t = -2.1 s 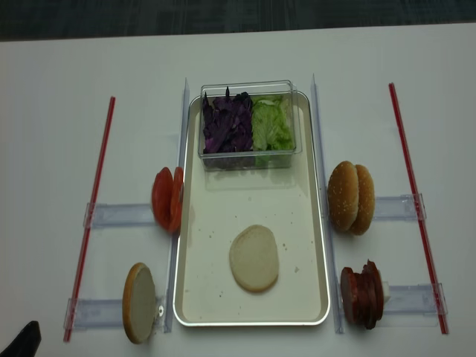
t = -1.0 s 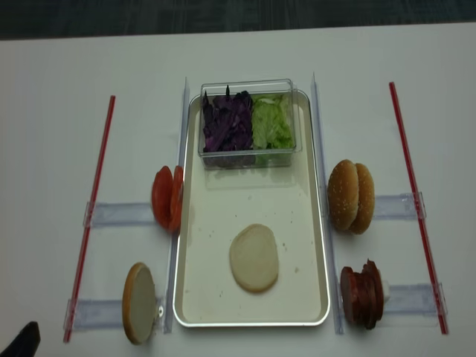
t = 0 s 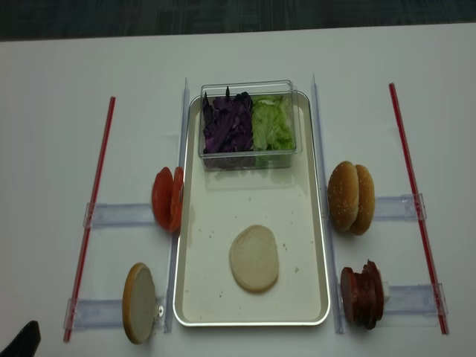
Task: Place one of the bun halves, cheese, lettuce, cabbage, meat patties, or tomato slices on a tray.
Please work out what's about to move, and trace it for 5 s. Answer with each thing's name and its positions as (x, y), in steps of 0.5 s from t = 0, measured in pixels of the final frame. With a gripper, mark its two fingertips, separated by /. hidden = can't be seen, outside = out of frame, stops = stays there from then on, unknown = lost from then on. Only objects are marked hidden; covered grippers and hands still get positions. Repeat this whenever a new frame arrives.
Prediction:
right gripper: outside (445, 214)/(475, 212) (418, 158)/(463, 153) (389, 109)/(432, 103) (362, 83)/(401, 77) (348, 75)/(383, 69) (344, 77)/(376, 72) (308, 89)/(338, 81) (264, 106)/(292, 98) (259, 116)/(282, 109) (260, 119)/(282, 113)

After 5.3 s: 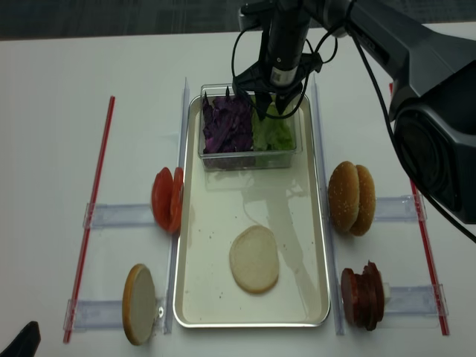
green lettuce leaf: (271, 126) (271, 126) (271, 127) (272, 127) (273, 120) (273, 103) (272, 105) (272, 124) (278, 167) (273, 226) (256, 247)
right gripper: (261, 121)/(281, 115) (263, 125)/(281, 120) (267, 128)/(278, 125) (271, 129)/(275, 128) (273, 120)/(277, 119) (269, 101)/(272, 100) (267, 102)/(271, 102) (266, 125)/(270, 124) (272, 168)/(276, 167) (269, 224)/(273, 223) (248, 247)/(251, 245)

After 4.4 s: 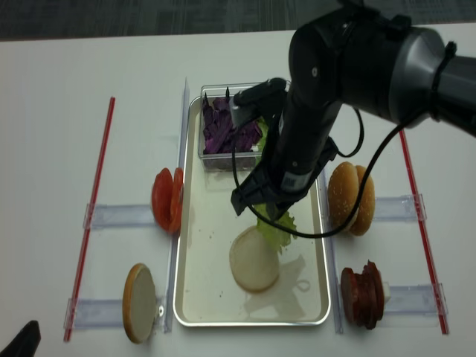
green lettuce leaf: (275, 224) (257, 245) (248, 263) (250, 265) (253, 265) stops
right gripper: (271, 222)/(275, 220) (249, 245)/(253, 243) (239, 262)/(242, 260) (244, 265)/(248, 264) (250, 263)/(254, 261) (247, 265)/(265, 252) (242, 271)/(274, 246) (243, 273)/(276, 248) (233, 261)/(266, 236) (232, 245)/(266, 219) (243, 226)/(275, 204)

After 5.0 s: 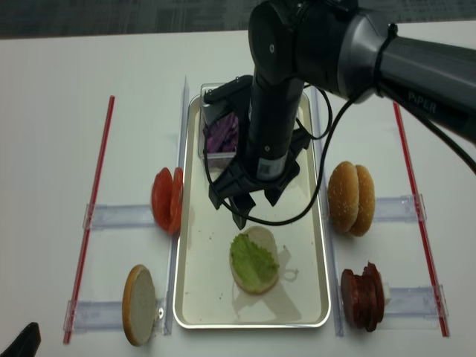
right gripper: (241, 229)/(273, 206) (270, 194)/(303, 177) (300, 161)/(333, 149) (346, 133)/(381, 129) (385, 120)/(420, 120) (399, 132)/(437, 132) (414, 150)/(455, 150) (433, 203)/(475, 203) (449, 244)/(475, 246) (456, 280)/(475, 283) (459, 312)/(475, 315)

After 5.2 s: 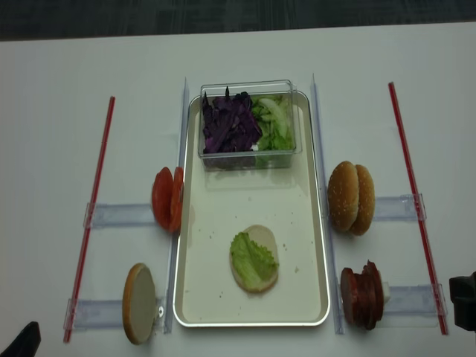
right gripper: (458, 325)/(475, 329) (460, 329)/(475, 333) (460, 329)/(475, 333) (462, 331)/(475, 336) (470, 341)/(475, 346) outside outside outside outside outside outside

